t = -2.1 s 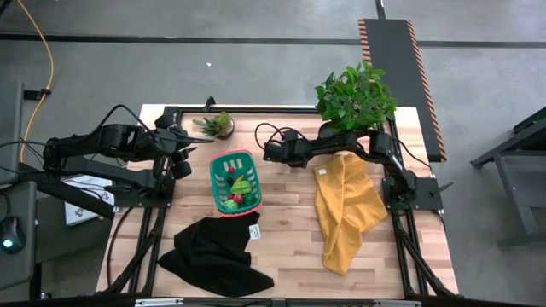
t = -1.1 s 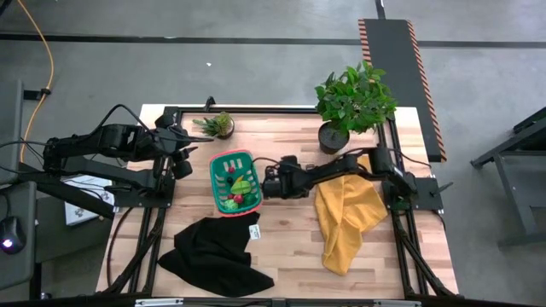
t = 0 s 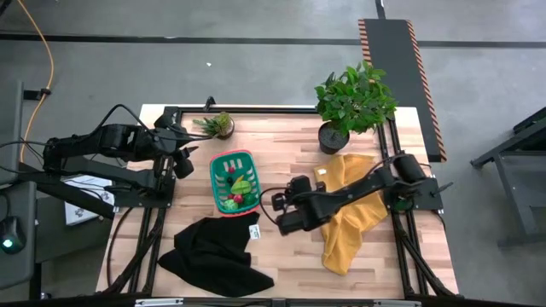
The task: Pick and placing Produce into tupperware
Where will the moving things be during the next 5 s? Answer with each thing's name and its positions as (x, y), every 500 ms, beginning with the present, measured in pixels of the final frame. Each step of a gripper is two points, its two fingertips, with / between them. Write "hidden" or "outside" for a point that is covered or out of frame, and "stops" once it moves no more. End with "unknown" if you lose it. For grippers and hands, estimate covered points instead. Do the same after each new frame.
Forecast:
small dark berry: hidden (290, 179) (291, 166) (291, 156) (291, 152) (284, 153) (269, 160) (254, 168) (243, 177) (243, 180) hidden
robot's left gripper: (195, 140)/(198, 146) (195, 140)/(198, 146) (195, 140)/(198, 146) (196, 142)/(199, 147) (209, 144)/(212, 148) (214, 151)/(215, 155) (207, 153)/(207, 156) (205, 154)/(205, 157) (204, 155)/(204, 159) (203, 157)/(204, 161) (201, 159)/(202, 163)
robot's right gripper: (288, 183)/(292, 182) (289, 177)/(292, 176) (289, 165)/(292, 162) (288, 156)/(290, 152) (292, 153)/(293, 148) (285, 153)/(285, 148) (269, 163)/(268, 158) (253, 172)/(253, 168) (241, 182)/(241, 178) (242, 183)/(242, 180) (238, 177)/(239, 174)

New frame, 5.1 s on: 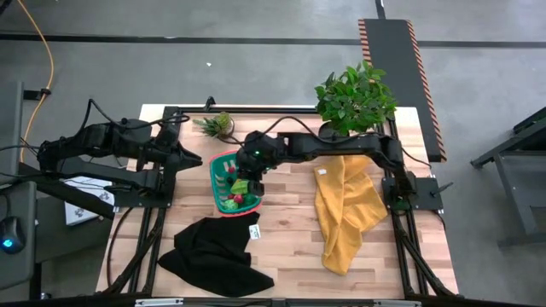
robot's left gripper: (201, 159)/(202, 163) (198, 165)/(198, 168) (194, 164)/(194, 167) (194, 164)/(194, 168) (193, 165)/(193, 169) (193, 165)/(193, 169) (193, 164)/(193, 168) (179, 162)/(178, 167) (178, 155)/(177, 161) (187, 165)/(185, 171) (203, 164)/(202, 171)
robot's right gripper: (238, 178)/(238, 174) (236, 180)/(237, 177) (237, 181)/(238, 177) (240, 188)/(240, 184) (242, 190)/(242, 186) (242, 189)/(242, 186) (242, 191)/(242, 186) (237, 192)/(238, 186) (223, 174)/(223, 167) (242, 157)/(240, 149) (287, 147)/(286, 137)

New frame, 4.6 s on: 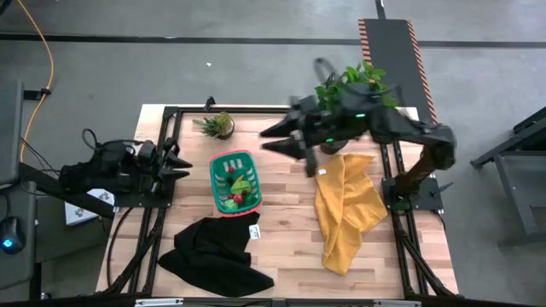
robot's left gripper: (192, 167)/(189, 173) (205, 164)/(204, 171) (214, 164)/(214, 170) (216, 165)/(216, 171) (220, 175)/(219, 180) stops
robot's right gripper: (257, 147)/(255, 138) (288, 149)/(287, 139) (319, 140)/(319, 130) (339, 139)/(339, 129) (347, 143)/(348, 133) (369, 152)/(367, 143) (375, 183)/(370, 175) (360, 168)/(358, 161) (356, 166)/(355, 159) (353, 167)/(352, 160) (348, 172)/(347, 166)

